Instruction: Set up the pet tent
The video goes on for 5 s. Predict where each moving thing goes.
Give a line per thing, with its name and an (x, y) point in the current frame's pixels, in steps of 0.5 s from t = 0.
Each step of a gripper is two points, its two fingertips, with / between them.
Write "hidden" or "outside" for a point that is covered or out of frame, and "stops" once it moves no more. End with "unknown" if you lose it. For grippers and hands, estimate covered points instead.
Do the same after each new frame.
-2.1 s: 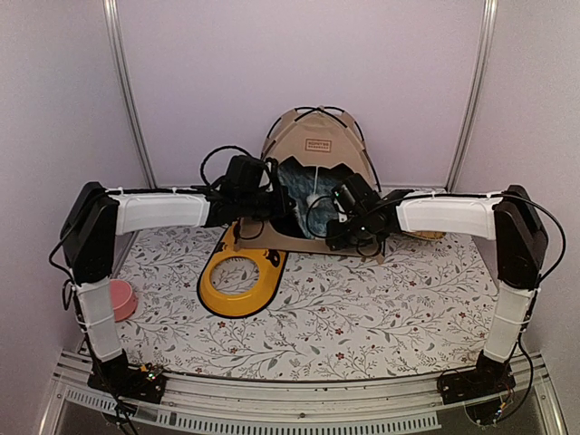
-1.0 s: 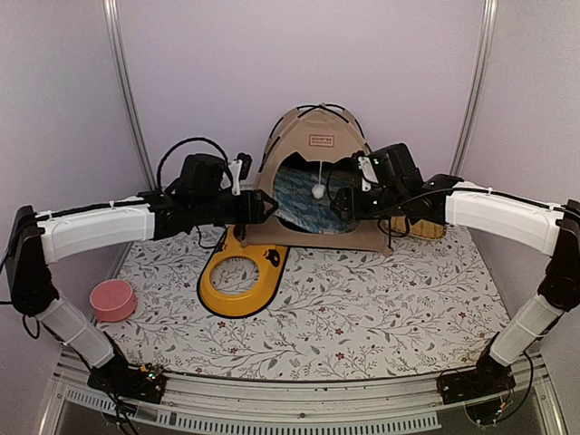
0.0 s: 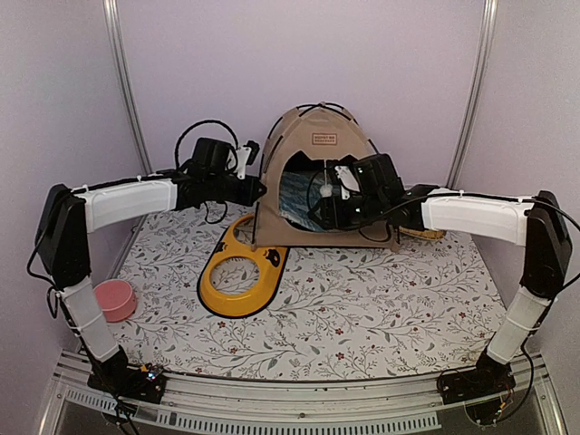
beige pet tent: (324, 179) (315, 193) (314, 193) (314, 193) (318, 196) (323, 200) (324, 201) (324, 203) (347, 201) (377, 207) (404, 237)
blue patterned cushion: (320, 199) (317, 211) (317, 213) (317, 216) (322, 223) (326, 229) (326, 231) (324, 232) (343, 229) (367, 234) (377, 260)
robot's left gripper: (263, 190)/(265, 191) (261, 211)/(263, 212) (260, 213)/(261, 213) (256, 210)/(257, 211) (261, 212)/(262, 213) (268, 218)/(269, 219) (268, 219)/(269, 220) (266, 216)/(267, 217) (261, 194)/(262, 194) (288, 183)/(289, 184) (324, 184)/(324, 185)
robot's right gripper: (309, 215)/(330, 212) (296, 233)/(312, 230) (278, 250)/(295, 246) (290, 216)/(312, 211) (366, 142)/(395, 145) (356, 127)/(371, 126) (357, 133)/(365, 132) (358, 137)/(364, 136) (380, 129)/(381, 129) (421, 134)/(422, 135) (474, 124)/(483, 131)

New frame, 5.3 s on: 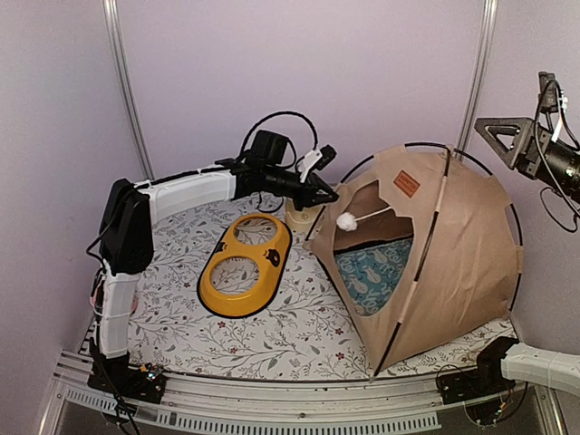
beige pet tent: (419, 254) (432, 258) (432, 261) stops
blue patterned cushion: (383, 275) (410, 273) stops
pink bowl: (113, 300) (113, 300) (113, 300) (113, 300) (113, 300) (113, 300) (113, 300) (113, 300) (116, 295) (126, 278) (141, 258)
robot's left gripper: (335, 197)/(336, 198) (356, 196)/(357, 198) (332, 162)/(351, 178) (266, 160)/(291, 169) (213, 198)/(238, 196) (155, 251)/(180, 235) (121, 300)/(140, 272) (107, 324)/(121, 291) (109, 320)/(115, 291) (116, 283)/(120, 269) (125, 263)/(132, 253)
robot's right gripper: (473, 123)/(486, 131) (433, 131)/(452, 138) (425, 130)/(444, 137) (389, 134)/(410, 138) (307, 176)/(338, 169) (257, 237)/(288, 226) (261, 276)/(287, 265) (273, 280)/(296, 273) (278, 288)/(300, 281) stops

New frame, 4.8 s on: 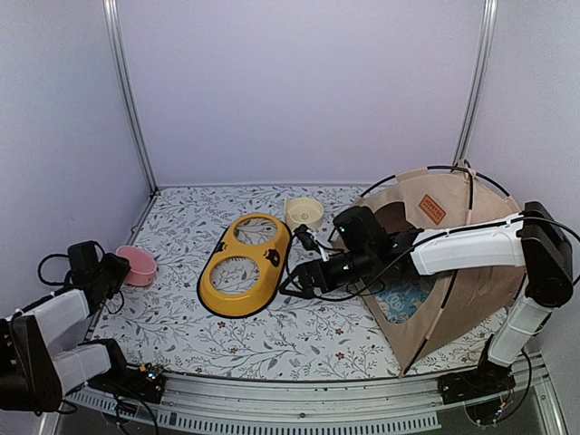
yellow double bowl holder: (244, 266) (244, 266) (244, 266) (244, 266) (241, 266) (227, 270) (221, 272) stops
pink bowl: (134, 266) (154, 243) (190, 216) (230, 207) (246, 217) (230, 229) (222, 233) stops
robot's left gripper: (121, 271)/(127, 260) (137, 244)/(146, 236) (172, 208)/(185, 207) (224, 195)/(237, 201) (242, 202)/(253, 211) (226, 211)/(237, 220) (219, 214)/(235, 228) (231, 202)/(252, 212) (234, 216)/(245, 219) (236, 219)/(243, 221) (253, 197)/(272, 201)
robot's right gripper: (281, 290)/(303, 283) (283, 277)/(308, 272) (272, 257)/(303, 254) (280, 234)/(314, 232) (289, 222)/(325, 220) (289, 222)/(324, 220) (287, 223)/(321, 222) stops

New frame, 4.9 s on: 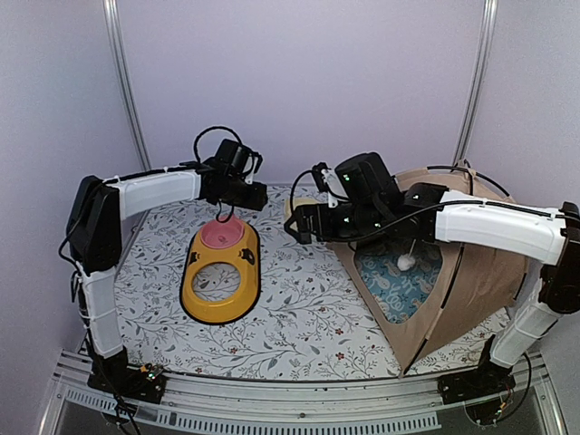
beige pet tent: (431, 264) (431, 264) (431, 264) (431, 264) (431, 264) (431, 264) (431, 264) (431, 264) (431, 264) (430, 255) (429, 242)
blue patterned cushion: (405, 274) (405, 274) (405, 274) (405, 274) (405, 274) (405, 274) (405, 274) (405, 274) (405, 274) (404, 267) (403, 257)
cream bowl: (304, 214) (304, 214) (302, 215) (295, 220) (293, 222) (294, 225) (288, 229) (269, 230) (240, 250) (218, 267) (210, 274)
robot's left gripper: (249, 198)/(266, 201) (270, 208)/(291, 211) (272, 215)/(290, 216) (265, 220)/(276, 222) (270, 219)/(280, 220) (273, 218)/(275, 218) (268, 220)/(269, 220) (249, 216)/(250, 216) (214, 235)/(215, 235) (193, 261)/(195, 261) (179, 269)/(181, 269)
robot's right gripper: (286, 228)/(321, 224) (289, 200)/(325, 196) (288, 202)/(324, 198) (287, 204)/(323, 200) (285, 206)/(320, 202) (285, 207)/(320, 203) (285, 209)/(320, 205) (288, 206)/(324, 200) (311, 218)/(344, 216) (318, 219)/(348, 222) (328, 192)/(357, 198)

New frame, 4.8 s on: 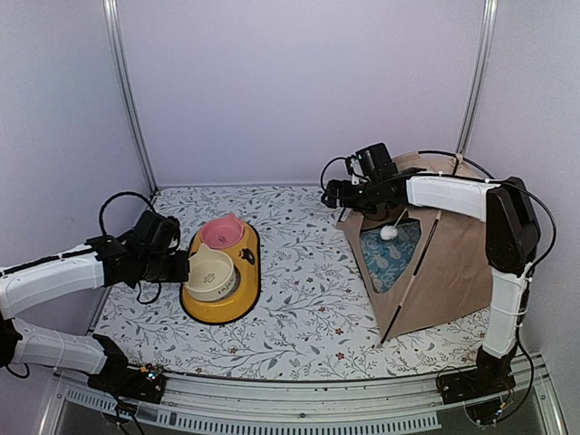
robot's left gripper: (184, 267)/(185, 267) (180, 265)/(181, 265) (187, 269)/(188, 269) (192, 266)/(194, 266) (190, 272)/(192, 272) (186, 274)/(198, 274) (174, 264)/(197, 261) (169, 247)/(201, 240) (169, 239)/(201, 233) stops
robot's right gripper: (324, 199)/(353, 204) (315, 189)/(344, 194) (286, 179)/(317, 181) (285, 184)/(317, 185) (286, 194)/(318, 194) (288, 199)/(320, 198) (293, 205)/(325, 204) (332, 223)/(361, 213) (380, 201)/(409, 192) (435, 165)/(468, 179) (445, 197)/(477, 213)

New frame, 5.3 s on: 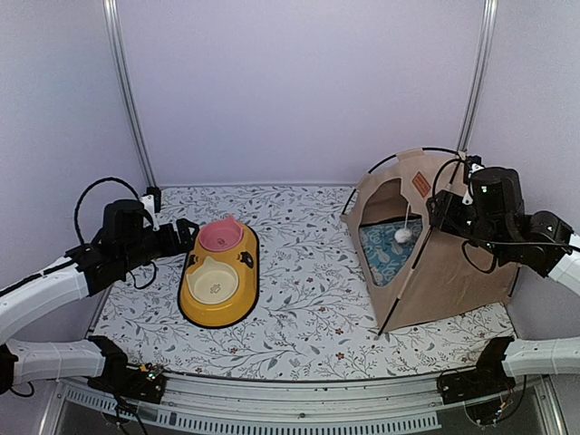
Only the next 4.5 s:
beige pet tent: (431, 239) (427, 224) (352, 196) (321, 196) (346, 193) stops
blue patterned cushion: (404, 254) (401, 245) (340, 222) (320, 226) (347, 218) stops
robot's left gripper: (167, 234)/(197, 228) (165, 233)/(196, 227) (165, 233)/(196, 227) (164, 233)/(195, 227) (165, 234)/(195, 228) (147, 233)/(176, 222) (133, 231)/(163, 225) (114, 236)/(146, 230) (121, 233)/(153, 230) (125, 222)/(157, 219)
robot's right gripper: (429, 201)/(451, 209) (427, 180)/(429, 181) (371, 149)/(372, 149) (393, 148)/(395, 148) (386, 156)/(404, 155) (425, 202)/(452, 202) (443, 233)/(472, 235) (441, 229)/(471, 229) (443, 221)/(473, 222) (442, 221)/(473, 222)

